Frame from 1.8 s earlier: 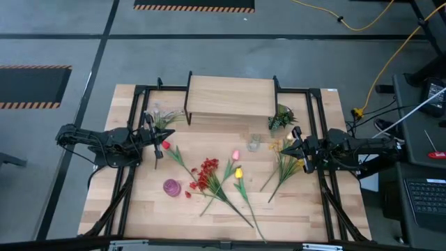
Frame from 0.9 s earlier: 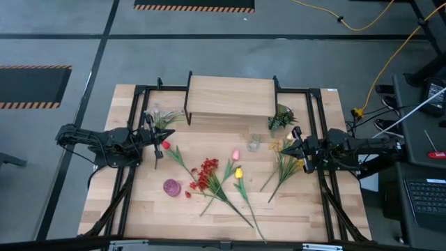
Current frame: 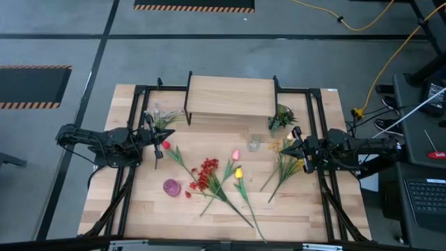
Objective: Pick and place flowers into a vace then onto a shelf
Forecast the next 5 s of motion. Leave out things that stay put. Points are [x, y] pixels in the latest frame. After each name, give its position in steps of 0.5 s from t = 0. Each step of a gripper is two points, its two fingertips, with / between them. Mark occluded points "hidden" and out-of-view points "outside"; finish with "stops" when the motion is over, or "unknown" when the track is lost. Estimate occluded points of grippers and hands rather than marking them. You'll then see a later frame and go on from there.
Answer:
robot's left gripper: [175, 131]/[175, 131] [175, 131]/[175, 131] [175, 131]/[175, 131] [179, 127]/[179, 127] [185, 123]/[185, 123] [188, 127]/[188, 127] stops
robot's right gripper: [282, 152]/[282, 152] [282, 152]/[282, 152] [281, 145]/[281, 145] [279, 136]/[279, 135] [277, 125]/[277, 125] [273, 139]/[273, 139] [276, 159]/[276, 159] [278, 170]/[278, 170] [283, 172]/[283, 172] [286, 173]/[287, 173] [288, 173]/[290, 172]

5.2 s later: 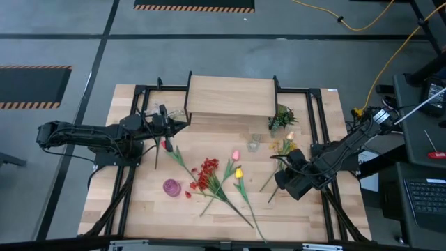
yellow daisy bunch: [287, 165] [287, 165] [287, 165] [287, 164] [287, 164] [287, 162] [286, 158] [295, 149] [285, 140] [278, 136] [267, 132]
white tulip: [280, 158] [280, 158] [280, 158] [280, 157] [280, 157] [279, 156] [277, 155] [279, 153] [265, 147] stops
robot's right gripper: [287, 173]/[291, 172] [286, 176]/[294, 175] [286, 177]/[294, 176] [280, 182]/[288, 181] [280, 179]/[288, 179] [286, 180]/[287, 180] [295, 177]/[296, 177] [304, 171]/[304, 171] [296, 169]/[296, 169] [292, 164]/[293, 164] [281, 158]/[281, 158]

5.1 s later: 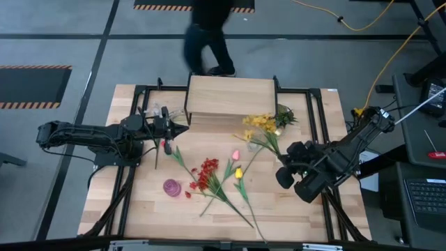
yellow daisy bunch: [264, 132] [264, 126] [263, 120] [261, 115] [255, 114] [252, 116] [258, 116] [254, 119] [252, 124] stops
robot's right gripper: [278, 158]/[278, 158] [269, 154]/[269, 153] [260, 139]/[260, 139] [262, 126]/[262, 125] [257, 125]/[257, 125] [254, 127]/[255, 126] [259, 127]/[259, 127] [256, 130]/[256, 130] [255, 132]/[257, 129] [257, 135]/[259, 132] [263, 136]/[265, 132]

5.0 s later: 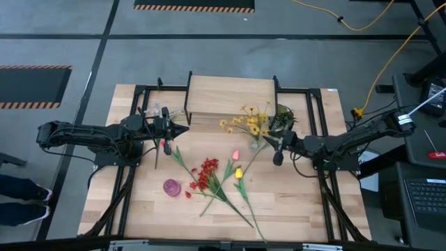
robot's left gripper: [189, 129]/[189, 129] [189, 129]/[189, 129] [190, 130]/[190, 130] [190, 131]/[190, 131] [196, 139]/[196, 139] [212, 158]/[212, 158] [217, 170]/[217, 170] [219, 178]/[219, 181] [218, 174]/[220, 181] [219, 178]/[221, 185] [220, 179]/[222, 185]
robot's right gripper: [263, 136]/[265, 132] [264, 151]/[264, 146] [263, 153]/[263, 153] [261, 158]/[261, 157] stops

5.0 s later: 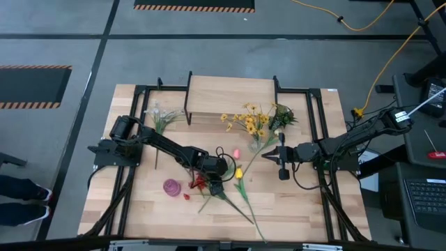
pink tulip: [224, 176] [229, 171] [234, 164] [238, 160] [242, 161] [244, 162] [245, 164] [247, 165] [246, 163] [251, 158] [266, 151]
robot's left gripper: [220, 179]/[222, 185] [222, 177]/[222, 177] [221, 166]/[221, 166] [230, 165]/[230, 165] [235, 163]/[235, 163] [235, 163]/[235, 163] [236, 162]/[236, 163] [236, 161]/[236, 161] [236, 160]/[235, 162] [230, 160]/[229, 166] [225, 161]/[223, 166]
robot's right gripper: [262, 157]/[262, 156] [262, 157]/[262, 156] [262, 157]/[262, 156] [262, 158]/[262, 157] [256, 161]/[256, 160] [244, 165]/[244, 159] [239, 168]/[238, 161] [236, 168]/[235, 162] [236, 164]/[236, 164] [241, 158]/[241, 158] [258, 154]/[258, 154]

